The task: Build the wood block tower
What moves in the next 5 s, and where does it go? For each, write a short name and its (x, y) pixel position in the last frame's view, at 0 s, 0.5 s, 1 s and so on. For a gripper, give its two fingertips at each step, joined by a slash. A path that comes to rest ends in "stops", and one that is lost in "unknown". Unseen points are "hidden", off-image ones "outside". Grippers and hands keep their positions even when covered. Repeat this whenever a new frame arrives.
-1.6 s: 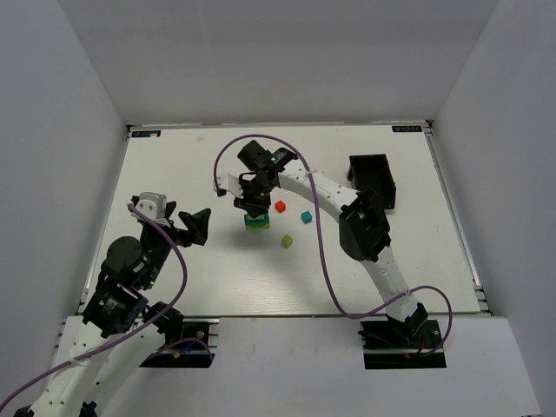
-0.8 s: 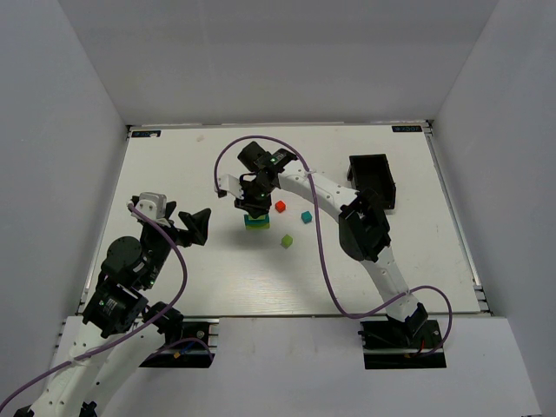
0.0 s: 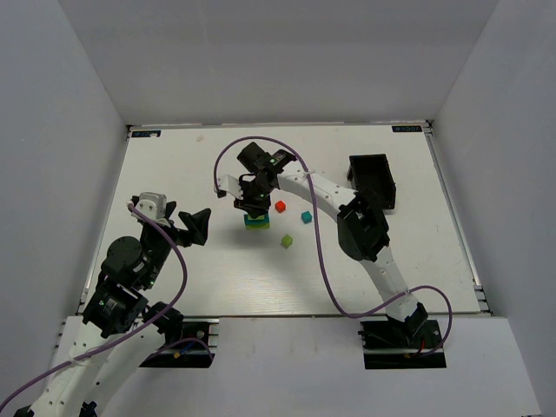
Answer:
small red cube: (280, 206) (280, 206) (280, 206) (280, 206) (280, 206) (280, 206) (280, 206) (280, 206) (279, 206) hidden (266, 184)
robot's left gripper: (177, 201)/(208, 207) (177, 201)/(208, 207) (177, 201)/(208, 207) (177, 201)/(208, 207) (208, 204)/(219, 207) (206, 205)/(229, 213) stops
robot's right gripper: (253, 217)/(252, 211) (253, 217)/(252, 210) (254, 226)/(253, 204) (263, 228)/(262, 205) (286, 202)/(289, 187) (285, 200)/(290, 189) (279, 204)/(286, 191) (275, 208)/(282, 195) (278, 209)/(281, 202) (283, 199)/(285, 193) (267, 186)/(267, 179)

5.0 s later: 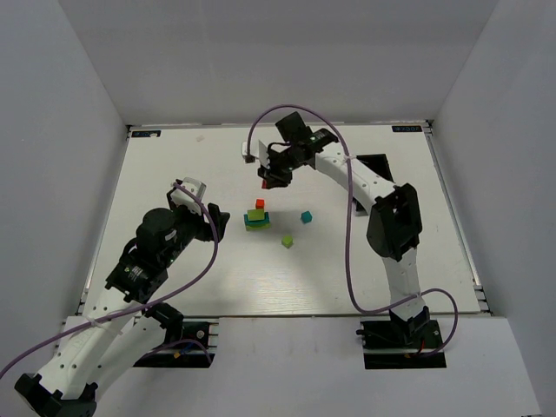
small red cube: (266, 184) (261, 198) (257, 208) (255, 210) stops
robot's right gripper: (266, 187)/(266, 181) (261, 208)/(260, 202) (258, 213)/(257, 206) (256, 213)/(254, 207) (253, 214)/(252, 208) stops

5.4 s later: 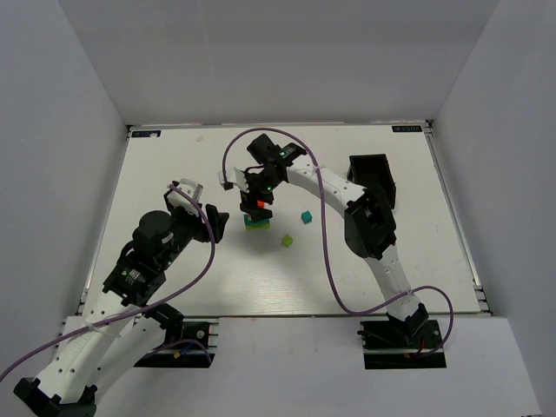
robot's left gripper: (202, 204)/(227, 212) (202, 204)/(227, 212) (214, 208)/(214, 208) (205, 205)/(226, 212) stops
robot's right gripper: (253, 221)/(249, 199) (274, 217)/(273, 193) (304, 204)/(304, 203) (306, 214)/(304, 200) (277, 195)/(280, 182) (268, 200)/(271, 187) (264, 208)/(266, 195) (260, 209)/(262, 196) (260, 213)/(261, 200) (260, 209)/(261, 202) (259, 206)/(260, 201)

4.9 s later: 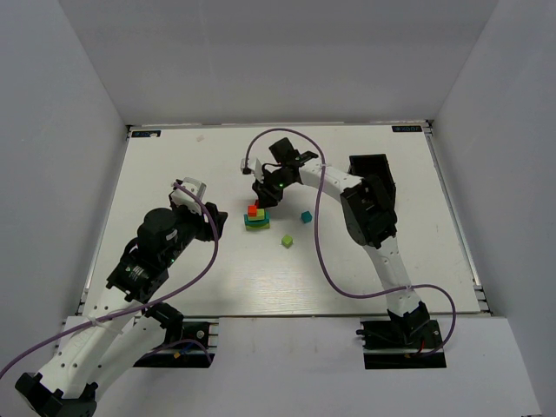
small red cube: (259, 203) (266, 198) (278, 196) (286, 196) (289, 195) (289, 194) (288, 189) (280, 191) (268, 203) (266, 207) (263, 208)
robot's right gripper: (259, 207)/(260, 202) (264, 200)/(266, 195) (289, 196)/(291, 190) (290, 203)/(295, 190) (290, 200)/(295, 189) (290, 197)/(293, 191) (291, 193)/(293, 187) (281, 197)/(281, 190) (271, 208)/(270, 201) (268, 211)/(267, 205) (266, 212)/(264, 205)

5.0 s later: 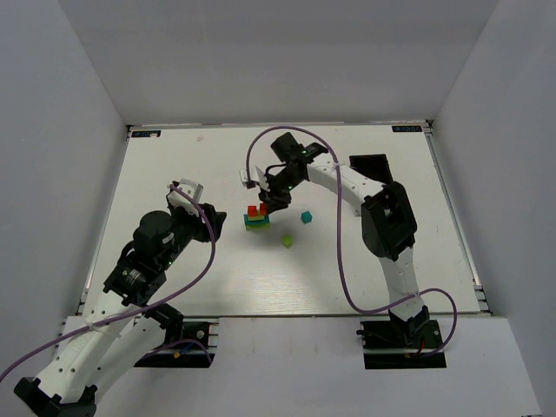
robot's right gripper: (266, 212)/(264, 205) (264, 212)/(262, 206) (264, 214)/(263, 207) (264, 214)/(262, 207) (263, 214)/(261, 207) (262, 213)/(260, 207) (262, 213)/(260, 206) (262, 214)/(260, 207) (265, 222)/(258, 200) (272, 224)/(267, 201) (295, 216)/(296, 192)

